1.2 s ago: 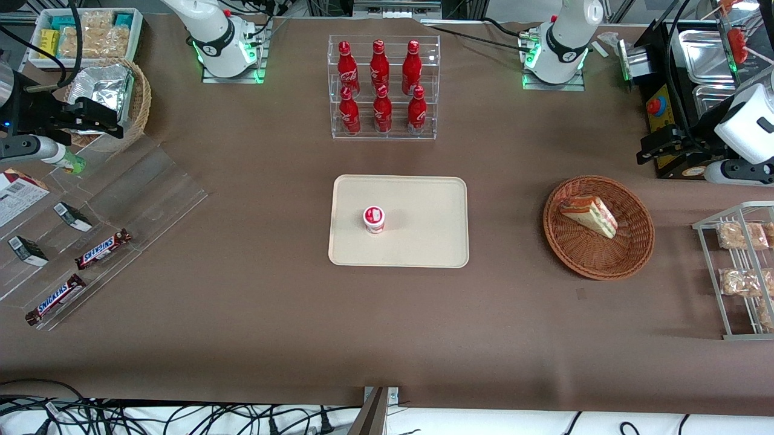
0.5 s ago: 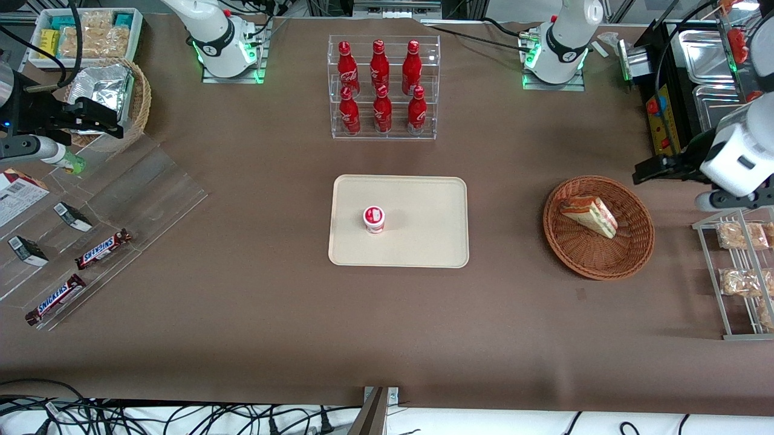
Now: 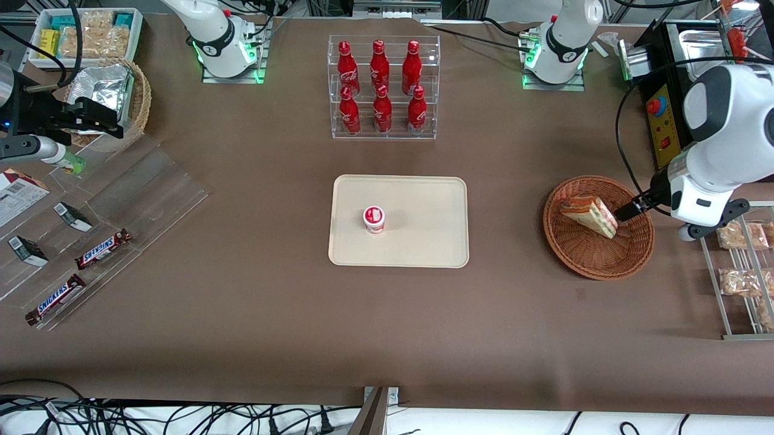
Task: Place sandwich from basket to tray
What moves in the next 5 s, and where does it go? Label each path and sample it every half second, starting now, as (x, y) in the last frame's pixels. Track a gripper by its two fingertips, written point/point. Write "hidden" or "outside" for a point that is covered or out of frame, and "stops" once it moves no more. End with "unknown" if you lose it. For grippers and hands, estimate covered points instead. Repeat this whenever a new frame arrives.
wrapped triangular sandwich: (590, 215) (590, 215) (590, 215) (592, 216) (594, 217) (617, 209) (558, 207) (491, 207) (444, 209) (433, 214) (432, 217)
gripper: (618, 216)/(650, 197) (600, 225)/(622, 202) (592, 224)/(609, 200) (588, 225)/(600, 205) (593, 219)/(599, 211) (618, 208)/(624, 203) (561, 198)/(569, 195) (470, 188)/(477, 189) (441, 199)/(448, 200) (432, 206)/(439, 207) (428, 210)/(436, 211)

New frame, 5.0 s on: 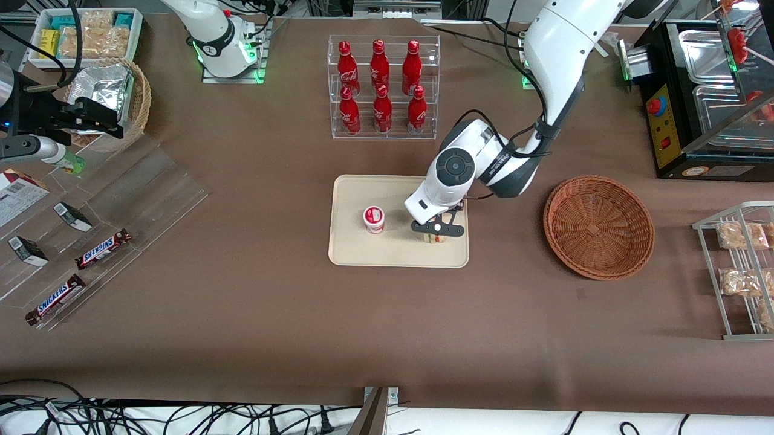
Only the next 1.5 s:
gripper: (427, 210)/(437, 211) (430, 218)/(463, 218) (514, 206)/(557, 196) (577, 208)/(620, 195)

